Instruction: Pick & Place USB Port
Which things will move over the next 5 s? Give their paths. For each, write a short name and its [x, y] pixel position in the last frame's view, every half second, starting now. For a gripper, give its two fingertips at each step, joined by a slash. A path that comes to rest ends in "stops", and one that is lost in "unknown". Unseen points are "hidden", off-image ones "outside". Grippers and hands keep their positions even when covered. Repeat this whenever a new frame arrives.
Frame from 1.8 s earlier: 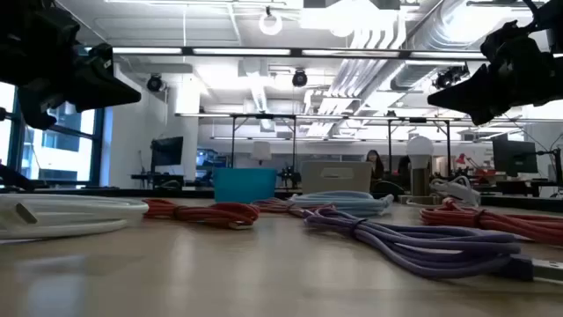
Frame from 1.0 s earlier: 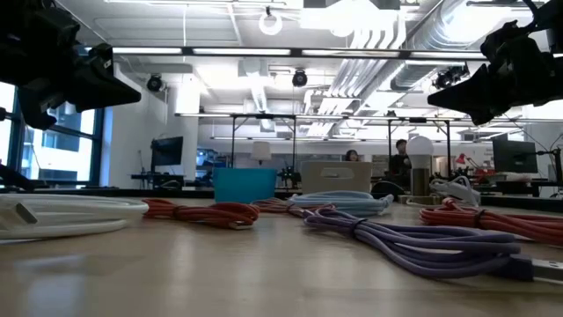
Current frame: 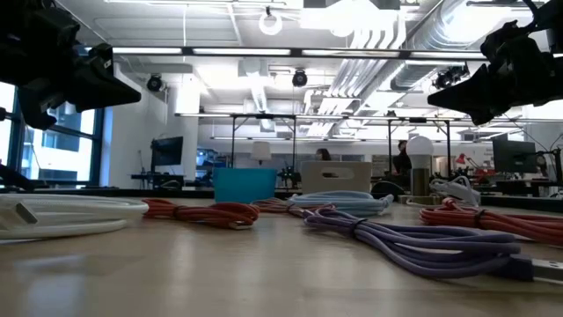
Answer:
robot's left gripper: [139, 100]/[139, 100] [139, 100]/[139, 100] [138, 98]/[138, 98] [139, 99]/[139, 99] [147, 69]/[147, 69] [164, 77]/[164, 77] stops
robot's right gripper: [429, 102]/[428, 102] [428, 102]/[428, 102] [429, 101]/[429, 101] [431, 100]/[430, 101] [426, 74]/[425, 75] [404, 67]/[403, 67] [389, 88]/[388, 89] [385, 109]/[384, 109] [384, 134]/[383, 134] [386, 160]/[382, 158] [381, 175]/[376, 171]

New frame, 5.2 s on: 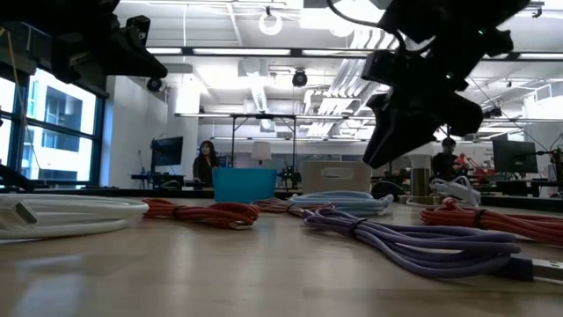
light blue coiled USB cable: [340, 203] [340, 203] [340, 203] [340, 203] [340, 203] [340, 203] [340, 203] [342, 203] [340, 203] [331, 203] [326, 175]
pink coiled USB cable: [291, 208] [291, 208] [291, 208] [291, 208] [291, 208] [291, 208] [291, 208] [291, 208] [288, 208] [280, 210] [277, 210]
robot's left gripper: [166, 75]/[166, 75] [165, 76]/[165, 76] [164, 79]/[164, 79] [164, 79]/[164, 79] [164, 79]/[164, 79] [163, 80]/[163, 80] [161, 83]/[161, 83] [161, 83]/[161, 83] [160, 82]/[160, 82] [158, 82]/[158, 82] [156, 85]/[156, 85]
robot's right gripper: [371, 167]/[366, 163] [371, 167]/[363, 163] [378, 168]/[369, 166] [376, 185]/[367, 182] [372, 192]/[363, 189] [355, 186]/[346, 183] [361, 190]/[346, 187] [364, 204]/[348, 201] [354, 226]/[340, 225] [345, 225]/[341, 224] [325, 190]/[322, 189]

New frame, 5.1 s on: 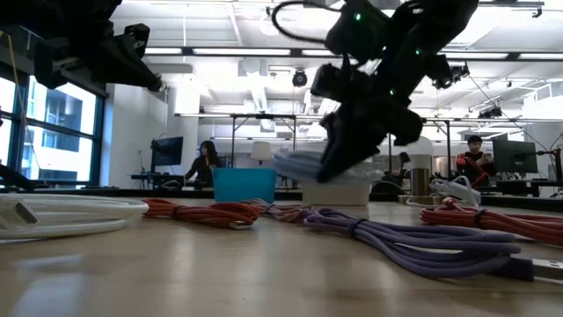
light blue coiled USB cable: [325, 168] [311, 118] [311, 114] [313, 112] [324, 120] [333, 127] [336, 130] [332, 133] [333, 140] [337, 144] [337, 158]
robot's right gripper: [318, 177]/[316, 176] [296, 125]/[296, 124] [283, 106]/[284, 106] [297, 116]/[298, 115] [309, 122]/[310, 121] [322, 135]/[323, 134] [322, 137]/[323, 136] [319, 138]/[320, 137] [321, 146]/[322, 146] [324, 150]/[325, 150] [326, 166]/[327, 165]

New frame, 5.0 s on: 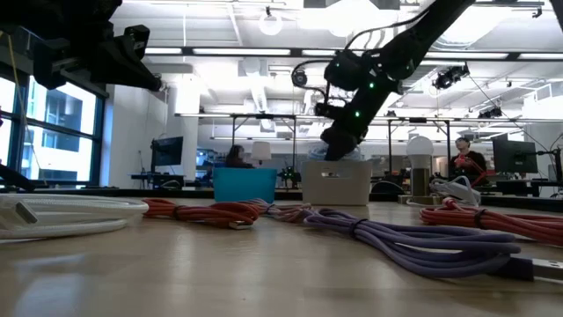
light blue coiled USB cable: [337, 158] [337, 173] [337, 175] [337, 177] stops
robot's left gripper: [155, 87]/[155, 87] [155, 88]/[155, 88] [154, 88]/[154, 88] [154, 89]/[154, 89] [151, 93]/[151, 93] [150, 91]/[150, 91] [156, 86]/[156, 86] [171, 101]/[171, 101] [173, 101]/[173, 101] [176, 96]/[176, 96] [176, 96]/[176, 96]
robot's right gripper: [326, 166]/[327, 165] [323, 169]/[326, 167] [320, 170]/[323, 167] [320, 167]/[323, 164] [316, 146]/[318, 143] [333, 130]/[335, 129] [385, 118]/[385, 116] [417, 63]/[419, 64] [449, 75]/[450, 78] [459, 72]/[452, 81] [477, 84]/[466, 95]

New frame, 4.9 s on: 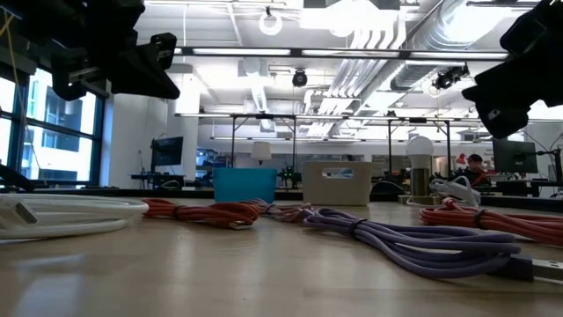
robot's right gripper: [476, 82]/[466, 94] [480, 84]/[469, 96] [467, 87]/[458, 97] [465, 101]/[455, 110] [466, 136]/[458, 143] [467, 123]/[452, 141] [471, 113]/[455, 127] [488, 147]/[470, 159] [495, 166]/[477, 181] [495, 187]/[481, 205] [469, 187]/[467, 206]

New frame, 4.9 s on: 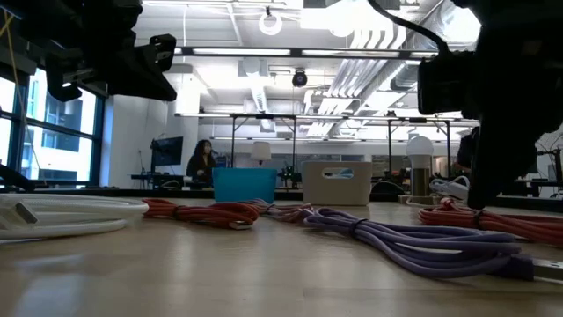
red coiled USB cable: [495, 223] [492, 223] [491, 223] [488, 222] [482, 222] [477, 221] [474, 218] [419, 194] [356, 154] [335, 138] [323, 111]
robot's left gripper: [173, 98]/[173, 98] [169, 103]/[169, 103] [168, 105]/[168, 105] [167, 106]/[167, 106] [166, 105]/[166, 105] [164, 104]/[164, 104] [164, 104]/[164, 104] [164, 103]/[164, 103] [166, 101]/[166, 101] [180, 75]/[177, 76] [216, 85]/[202, 90]
robot's right gripper: [477, 188]/[473, 207] [478, 199]/[477, 214] [473, 190]/[473, 210] [469, 194]/[471, 212] [466, 221]/[469, 236] [465, 231]/[465, 234] [453, 229]/[453, 230] [371, 179]/[371, 180] [328, 131]/[328, 131] [325, 124]/[325, 124] [323, 88]/[323, 88]

